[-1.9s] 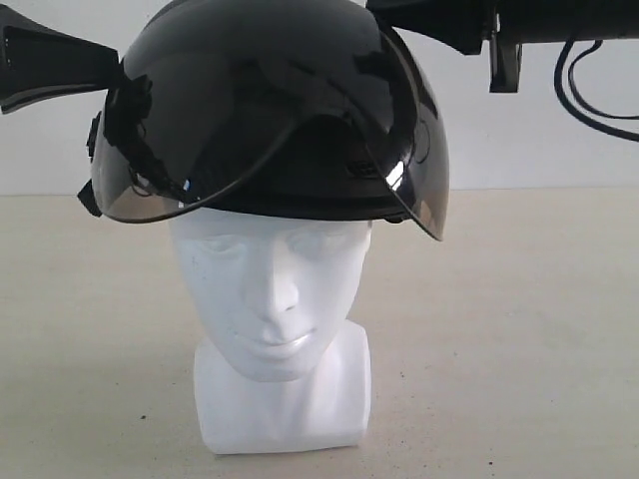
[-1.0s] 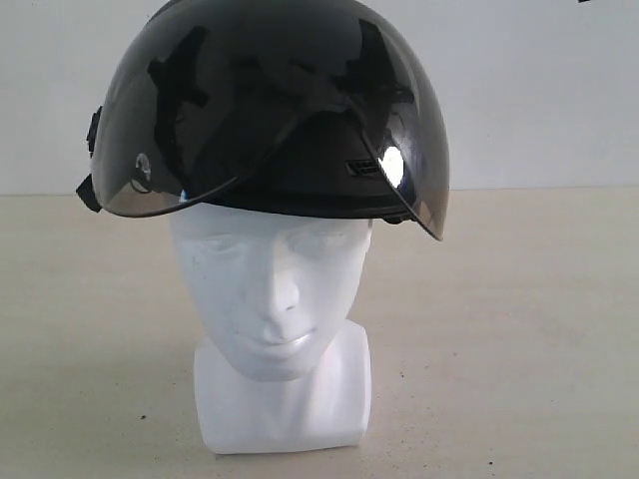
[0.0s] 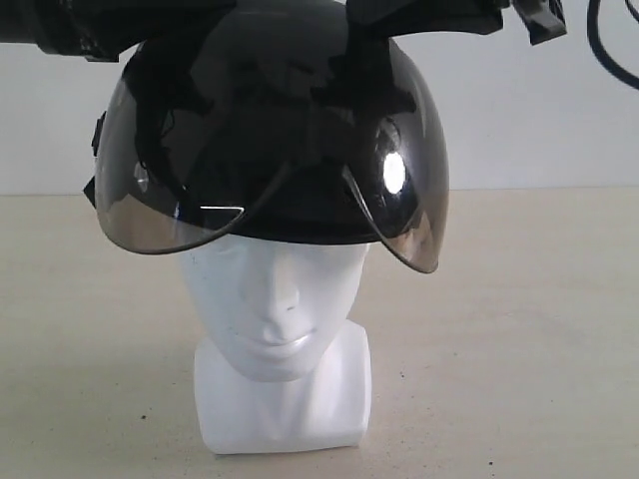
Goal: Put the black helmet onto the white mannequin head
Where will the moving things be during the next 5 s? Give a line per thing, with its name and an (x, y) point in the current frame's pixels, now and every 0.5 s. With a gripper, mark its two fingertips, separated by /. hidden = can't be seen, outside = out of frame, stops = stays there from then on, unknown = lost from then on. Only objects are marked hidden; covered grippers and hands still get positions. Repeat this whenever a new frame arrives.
black helmet with tinted visor: (272, 131) (274, 153) (272, 170) (269, 179) (264, 178) (264, 179) (270, 184) (280, 186) (284, 184) (277, 185) (269, 187)
robot's left gripper: (240, 2)/outside (226, 41)/(225, 36) (229, 84)/(229, 80) (230, 91)/(230, 87) (229, 95)/(229, 91) (229, 96)/(229, 92) (192, 60)/(192, 57) (120, 124)/(121, 122) (132, 176)/(134, 174) (121, 120)/(123, 118) (130, 103)/(132, 100)
robot's right gripper: (343, 16)/(344, 17) (334, 36)/(335, 36) (311, 81)/(311, 81) (305, 150)/(305, 150) (318, 243)/(318, 243) (326, 245)/(326, 245) (499, 67)/(499, 67) (463, 110)/(463, 110) (466, 121)/(466, 121) (441, 151)/(442, 151) (455, 148)/(456, 148)

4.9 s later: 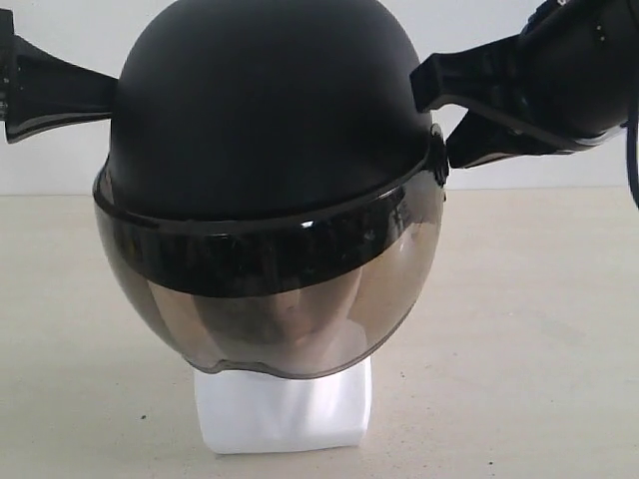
robot's left gripper: (129, 102)/(130, 100) (117, 73)/(118, 70) (97, 67)/(98, 64) (93, 115)/(94, 112) (98, 122)/(99, 120) (48, 138)/(48, 135) outside outside outside outside outside
robot's right gripper: (450, 149)/(451, 149) (453, 141)/(453, 141) (450, 141)/(450, 141) (439, 140)/(439, 140) (443, 108)/(443, 109) (620, 38)/(620, 38) outside stops

